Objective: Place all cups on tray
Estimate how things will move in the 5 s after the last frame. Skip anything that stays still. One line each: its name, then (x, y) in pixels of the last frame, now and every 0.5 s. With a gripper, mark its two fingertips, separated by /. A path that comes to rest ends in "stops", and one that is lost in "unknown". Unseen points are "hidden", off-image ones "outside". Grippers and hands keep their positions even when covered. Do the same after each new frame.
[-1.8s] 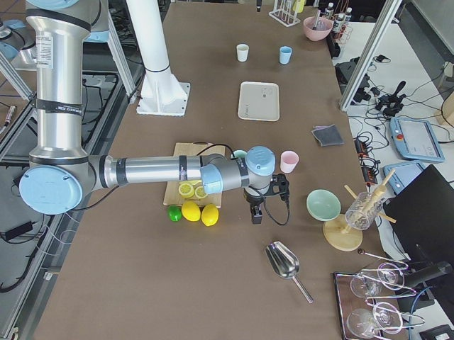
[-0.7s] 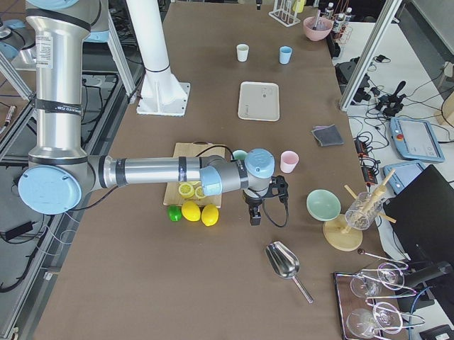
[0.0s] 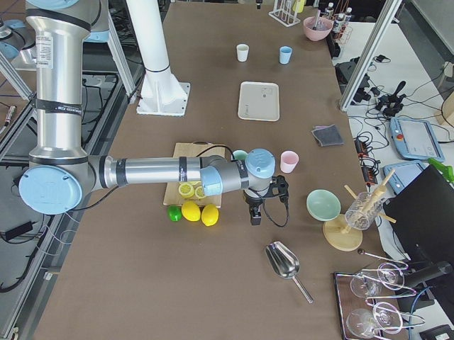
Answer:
green cup: (240, 161) (240, 161) (240, 161) (240, 161) (240, 161) (240, 161) (240, 161) (241, 158) (247, 142) (253, 126) (254, 112)
left gripper: (255, 225)/(255, 222) (255, 223)/(255, 220) (255, 221)/(255, 218) (253, 208)/(253, 205) (250, 192)/(250, 189) (248, 181)/(248, 176) (246, 179)/(246, 169) (244, 174)/(244, 160) (250, 154)/(250, 142) (255, 134)/(255, 124) (256, 119)/(256, 109)
right gripper: (258, 9)/(258, 7) (257, 9)/(257, 7) (255, 9)/(255, 7) (256, 10)/(256, 8) (257, 11)/(257, 9) (258, 12)/(258, 10) (259, 13)/(259, 10) (259, 15)/(259, 13) (253, 28)/(253, 25) (247, 40)/(247, 37) (243, 49)/(243, 47)

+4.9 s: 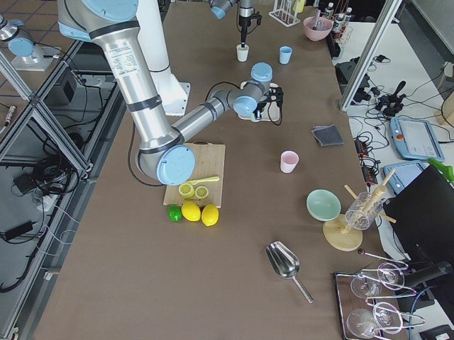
pink cup: (289, 161) (289, 161) (289, 161) (289, 161) (289, 161) (289, 161) (289, 161) (288, 157) (290, 144) (282, 126) (274, 108)
cream cup: (243, 52) (247, 58) (252, 63) (253, 74) (252, 85) stops
left gripper: (257, 119)/(257, 110) (253, 115)/(253, 106) (248, 111)/(248, 103) (259, 122)/(259, 115) (273, 136)/(273, 130) (284, 156)/(284, 147) (292, 169)/(292, 159) (291, 164)/(291, 155) (292, 150)/(292, 141) (283, 131)/(284, 122) (274, 112)/(275, 103)
right gripper: (243, 49)/(243, 46) (247, 54)/(247, 51) (252, 59)/(252, 56) (252, 70)/(252, 67) (253, 79)/(253, 77) (263, 71)/(263, 68) (272, 62)/(272, 59) (280, 50)/(280, 48) (287, 43)/(287, 41) (286, 47)/(286, 44) (286, 50)/(286, 47)

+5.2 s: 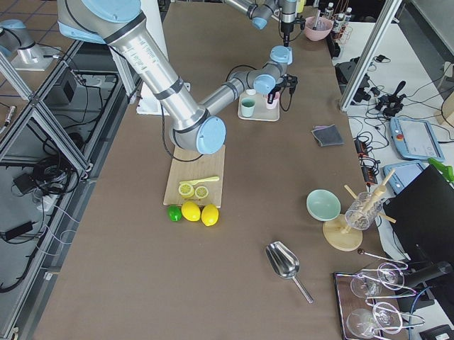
blue cup: (285, 55) hidden hidden hidden hidden hidden (269, 86) stops
left gripper: (270, 104)/(272, 96) (270, 109)/(271, 101) (269, 113)/(270, 106) (269, 122)/(269, 116) (268, 147)/(269, 142) (268, 171)/(268, 167) (267, 191)/(267, 188) (267, 197)/(267, 193) stops
right gripper: (286, 51)/(286, 48) (280, 60)/(280, 57) (273, 70)/(273, 67) (268, 71)/(268, 68) (266, 48)/(266, 46) (265, 26)/(265, 23) (263, 8)/(263, 6) outside outside outside outside

